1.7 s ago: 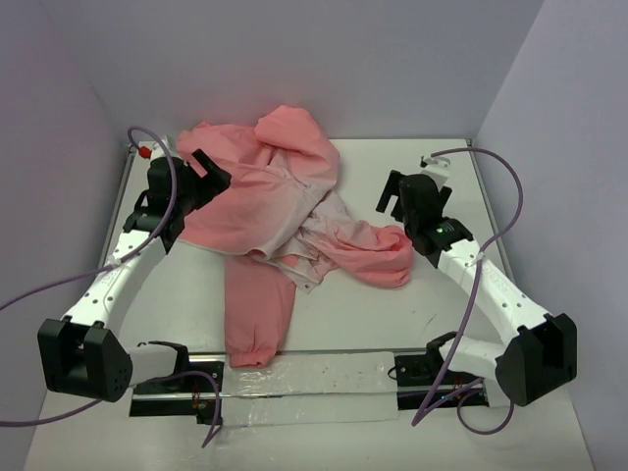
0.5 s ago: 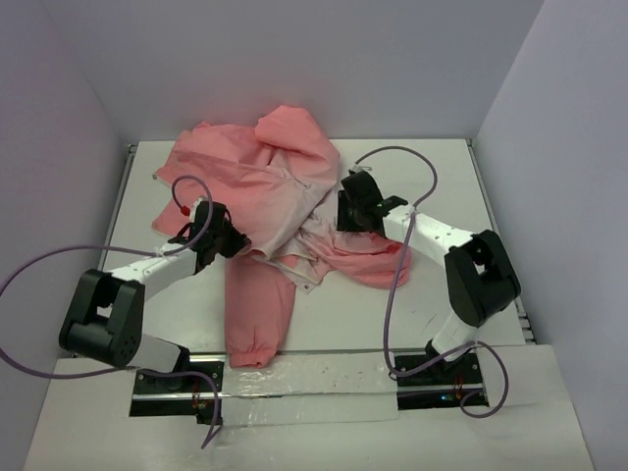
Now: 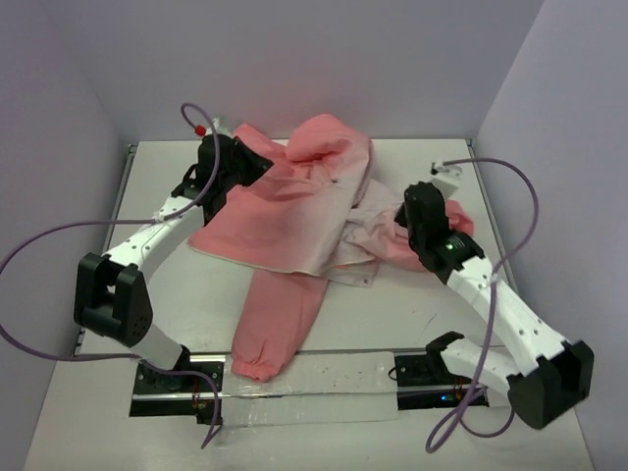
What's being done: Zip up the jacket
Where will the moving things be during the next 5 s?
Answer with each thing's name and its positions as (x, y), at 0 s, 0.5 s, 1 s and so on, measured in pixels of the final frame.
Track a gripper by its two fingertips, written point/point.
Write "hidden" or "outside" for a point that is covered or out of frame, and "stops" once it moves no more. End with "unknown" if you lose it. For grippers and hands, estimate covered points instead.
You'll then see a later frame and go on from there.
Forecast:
pink jacket: (314, 228) (331, 236) (343, 240) (345, 240) (345, 240) (345, 240) (344, 240) (330, 235) (310, 237) stops
robot's left gripper: (271, 164)/(271, 164) (230, 205)/(252, 187) (229, 244)/(238, 235) (302, 167)/(302, 167) (358, 149)/(381, 142) (263, 219)/(291, 211) (274, 313)/(277, 313) (211, 261)/(211, 261) (186, 221)/(210, 199) (191, 215)/(210, 190) (205, 237)/(218, 212)
robot's right gripper: (409, 203)/(409, 203) (384, 209)/(419, 216) (328, 230)/(362, 223) (351, 213)/(388, 212) (396, 202)/(430, 214) (331, 239)/(364, 231) (363, 238)/(363, 238) (423, 182)/(423, 182) (390, 176)/(424, 185) (269, 246)/(297, 232) (273, 258)/(283, 251)

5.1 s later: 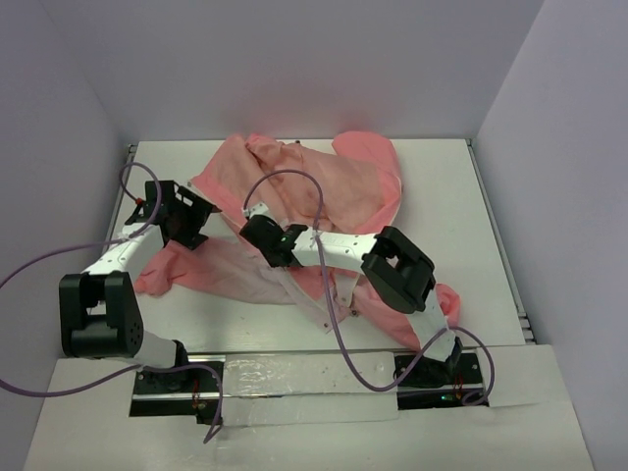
robot's left gripper: (206, 236)/(219, 211) (211, 224)/(222, 199) (229, 218)/(231, 196) (213, 169)/(213, 169) (245, 126)/(245, 126) (303, 176)/(303, 176) (327, 213)/(356, 223) (264, 165)/(292, 155) (248, 186)/(271, 170) (247, 191)/(270, 174) (244, 189)/(267, 173)
robot's right gripper: (280, 254)/(280, 253) (283, 215)/(283, 215) (284, 218)/(284, 218) (291, 233)/(291, 233) (255, 255)/(256, 254) (308, 289)/(333, 275) (363, 229)/(390, 230) (342, 216)/(369, 215) (308, 194)/(335, 187) (316, 185)/(326, 181) (329, 168)/(348, 163)

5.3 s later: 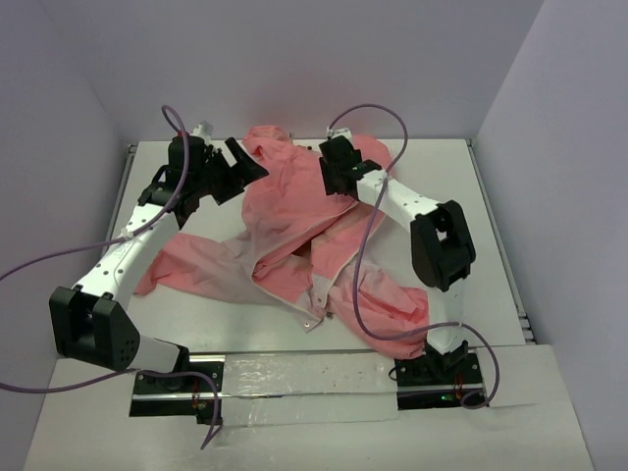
robot's left gripper: (244, 188)/(266, 172) (245, 191)/(267, 175) (245, 193)/(267, 178) (250, 192)/(271, 177) (277, 191)/(290, 180) (301, 192)/(308, 181) (303, 183)/(312, 173) (304, 180)/(307, 177) (294, 176)/(294, 176) (299, 182)/(299, 182) (300, 184)/(300, 184)
robot's right gripper: (336, 186)/(356, 182) (350, 185)/(371, 190) (343, 186)/(360, 194) (346, 190)/(346, 190) (310, 179)/(310, 179) (306, 182)/(306, 182) (306, 187)/(306, 187) (303, 192)/(303, 192) (306, 200)/(320, 200) (377, 158)/(384, 160) (342, 185)/(358, 184)

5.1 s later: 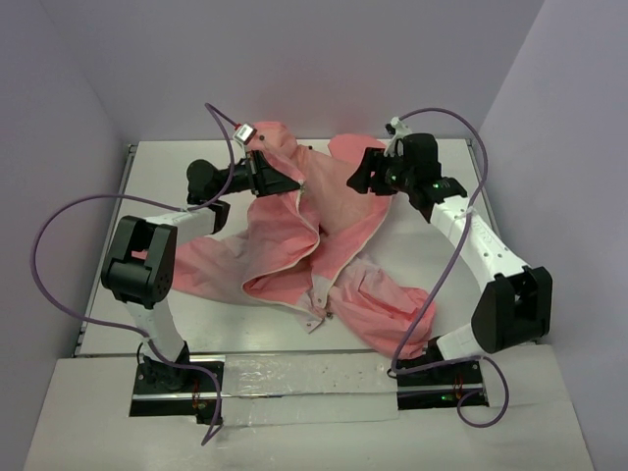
robot's left gripper: (300, 184)/(300, 184) (295, 179)/(295, 179) (287, 177)/(287, 177) (284, 169)/(284, 169) (284, 170)/(284, 170) (283, 171)/(283, 171) (283, 171)/(283, 171) (282, 171)/(282, 171) (281, 171)/(281, 171) (270, 167)/(270, 167) (253, 162)/(253, 162)
robot's right gripper: (349, 182)/(366, 182) (373, 170)/(397, 178) (371, 198)/(380, 203) (378, 168)/(380, 169) (359, 173)/(385, 180) (374, 189)/(385, 193) (373, 183)/(401, 193) (381, 192)/(381, 192) (409, 171)/(409, 171) (339, 166)/(339, 166) (321, 191)/(348, 186)

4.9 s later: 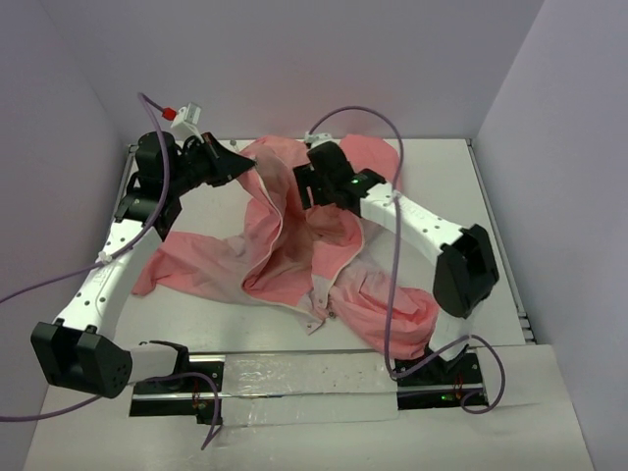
robot's right gripper: (306, 198)/(332, 190) (355, 194)/(377, 204) (361, 186)/(377, 204) (367, 181)/(375, 205) (382, 189)/(386, 214) (386, 183)/(389, 208) (355, 180)/(360, 204) (356, 185)/(362, 208) (376, 179)/(384, 202) (364, 199)/(369, 222) (361, 194)/(365, 216)

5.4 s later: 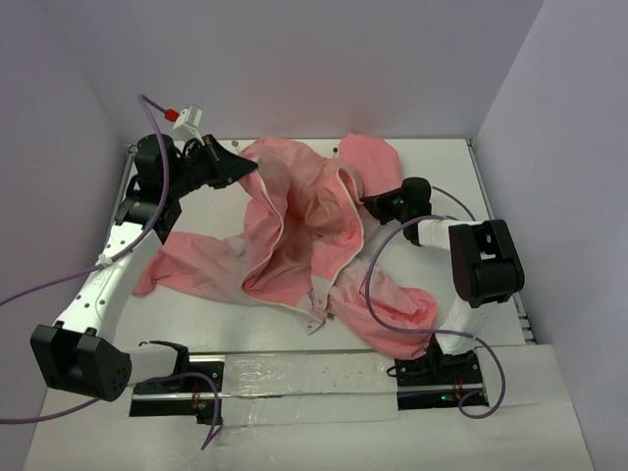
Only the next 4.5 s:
pink jacket: (304, 242) (305, 239) (306, 211) (302, 230) (299, 244) stops
robot's left gripper: (254, 163)/(254, 163) (254, 161)/(254, 161) (209, 92)/(209, 92) (224, 122)/(224, 122) (218, 153)/(218, 153) (217, 158)/(217, 158) (218, 160)/(218, 160) (218, 160)/(218, 160) (217, 161)/(217, 161) (211, 162)/(211, 162)
robot's right gripper: (362, 199)/(362, 200) (390, 147)/(390, 147) (454, 73)/(454, 73) (323, 135)/(323, 135) (297, 177)/(318, 174) (314, 192)/(316, 192) (314, 241)/(314, 241) (293, 180)/(319, 173) (296, 192)/(322, 186) (291, 192)/(315, 188)

